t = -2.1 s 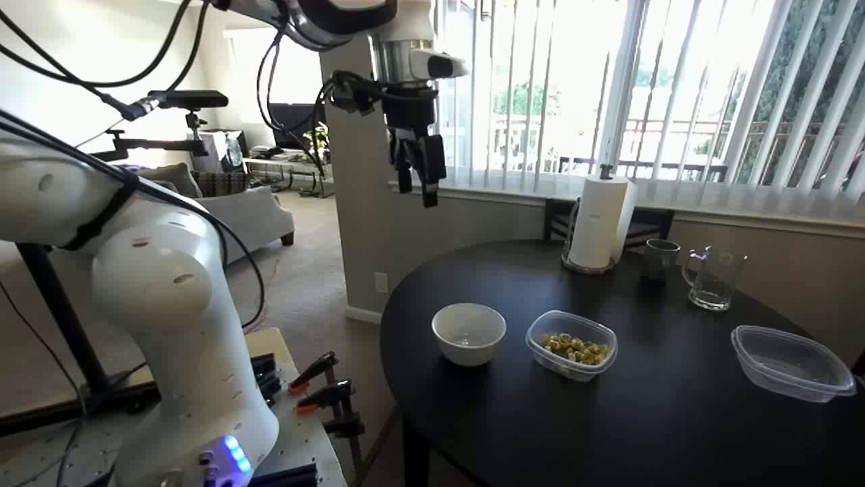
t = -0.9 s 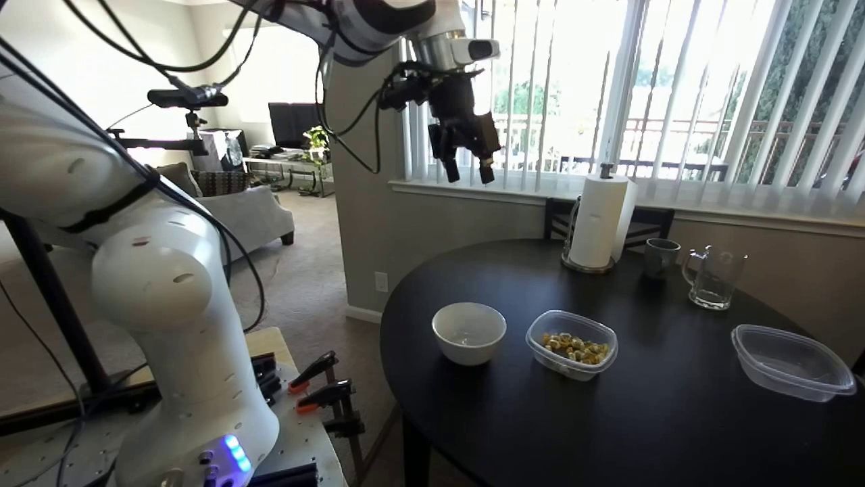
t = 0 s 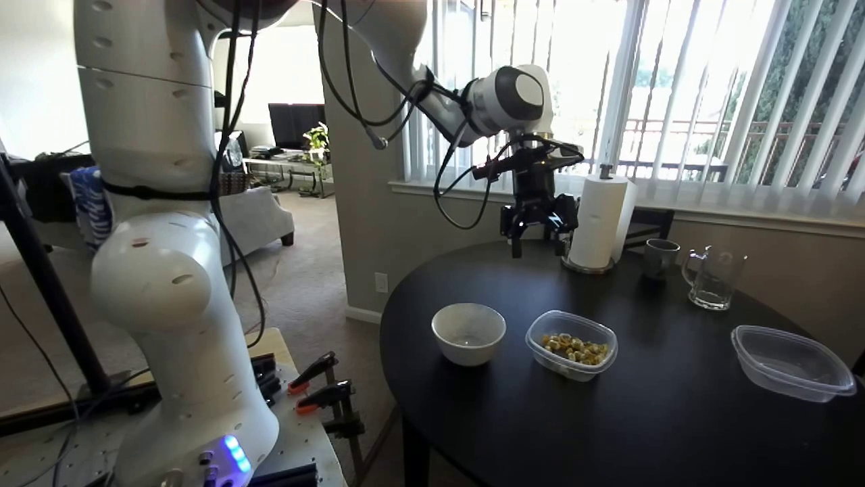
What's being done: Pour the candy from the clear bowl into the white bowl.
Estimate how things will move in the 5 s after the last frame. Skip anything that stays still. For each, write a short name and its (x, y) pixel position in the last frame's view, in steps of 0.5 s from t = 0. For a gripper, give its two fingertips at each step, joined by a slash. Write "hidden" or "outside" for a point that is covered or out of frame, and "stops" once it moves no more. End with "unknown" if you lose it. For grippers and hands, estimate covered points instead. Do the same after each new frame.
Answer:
clear plastic container: (572, 345) (572, 345) (572, 345) (572, 345) (572, 345) (572, 345) (569, 343) (567, 341) (563, 331) (559, 321) (550, 314)
gold-wrapped candy: (573, 350) (573, 350) (573, 350) (573, 350) (573, 350) (573, 350) (571, 349) (569, 346) (566, 336) (562, 326) (554, 318)
gripper: (560, 255)/(520, 258) (561, 256)/(521, 259) (569, 317)/(526, 311) (555, 332)/(514, 323) (544, 325)/(506, 313) (549, 324)/(513, 313) (551, 330)/(517, 316) (544, 328)/(527, 320) (541, 322)/(536, 320) (547, 314)/(546, 313) (525, 301)/(523, 300)

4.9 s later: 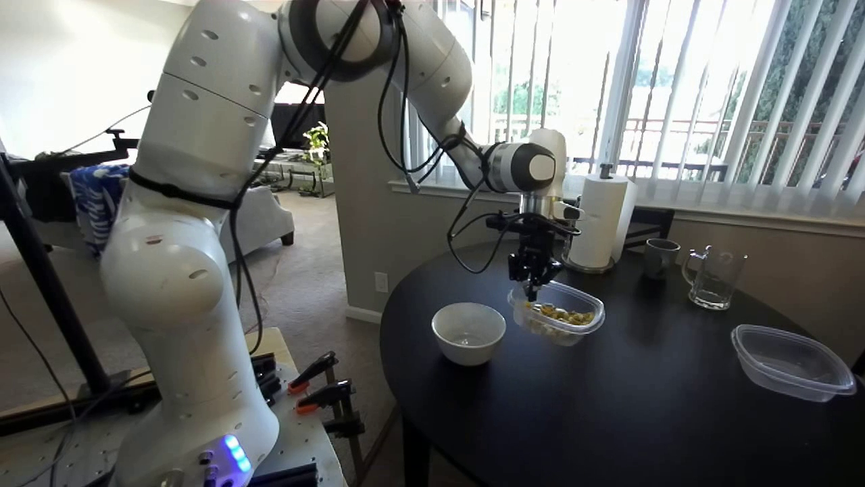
clear plastic container: (556, 313) (515, 322) (493, 324) (477, 340) (459, 324) (448, 287) (446, 279) (439, 290) (434, 296) stops
gold-wrapped candy: (560, 317) (520, 327) (498, 330) (481, 344) (461, 327) (448, 289) (446, 283) (440, 298) (435, 307) stops
gripper: (531, 302)/(529, 301) (493, 308)/(491, 307) (473, 312)/(471, 311) (453, 333)/(451, 332) (433, 320)/(431, 320) (418, 282)/(416, 282) (414, 269)/(413, 268) (413, 276)/(411, 275) (409, 276)/(407, 275) (403, 271)/(401, 270) (411, 263)/(410, 261)

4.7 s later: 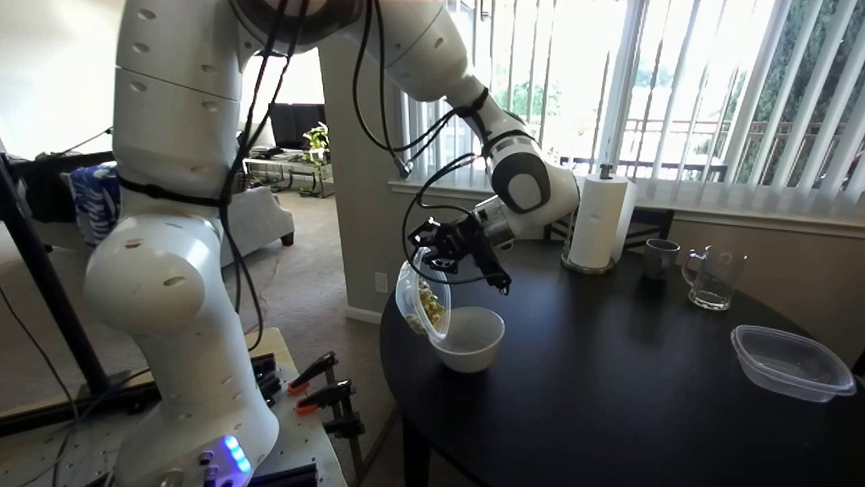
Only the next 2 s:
clear plastic container: (422, 295) (431, 297) (441, 299) (448, 302) (451, 304)
gold-wrapped candy: (426, 304) (440, 316) (455, 328) (468, 342) (476, 350)
gripper: (406, 265)/(405, 263) (418, 263)/(417, 261) (435, 262)/(435, 260) (447, 264)/(448, 262) (455, 264)/(455, 263)

